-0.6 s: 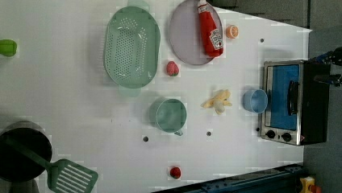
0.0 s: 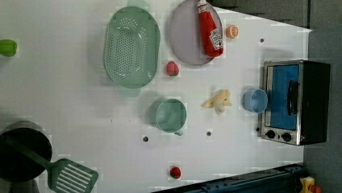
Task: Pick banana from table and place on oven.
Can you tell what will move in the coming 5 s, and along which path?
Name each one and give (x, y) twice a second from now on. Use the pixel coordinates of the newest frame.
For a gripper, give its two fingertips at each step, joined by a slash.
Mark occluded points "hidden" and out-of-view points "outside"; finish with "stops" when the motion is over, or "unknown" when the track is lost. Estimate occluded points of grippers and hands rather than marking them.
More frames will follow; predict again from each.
peeled toy banana: (218, 101) (218, 101) (218, 101) (218, 101) (219, 101) (230, 97) (250, 91) (273, 88) (301, 90) (329, 92) (329, 106)
black robot gripper: outside outside outside (224, 93)/(236, 110) (214, 97)/(225, 109) (221, 97)/(230, 106) (244, 95)/(251, 103) (269, 94)/(274, 101) (300, 95)/(304, 102) (331, 96)/(335, 103) (329, 105)/(336, 113)

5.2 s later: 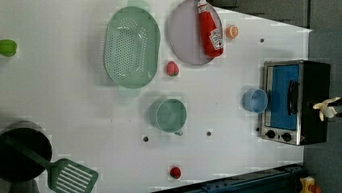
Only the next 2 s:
black robot gripper: (327, 104)/(336, 115) outside outside outside (305, 78)/(319, 106)

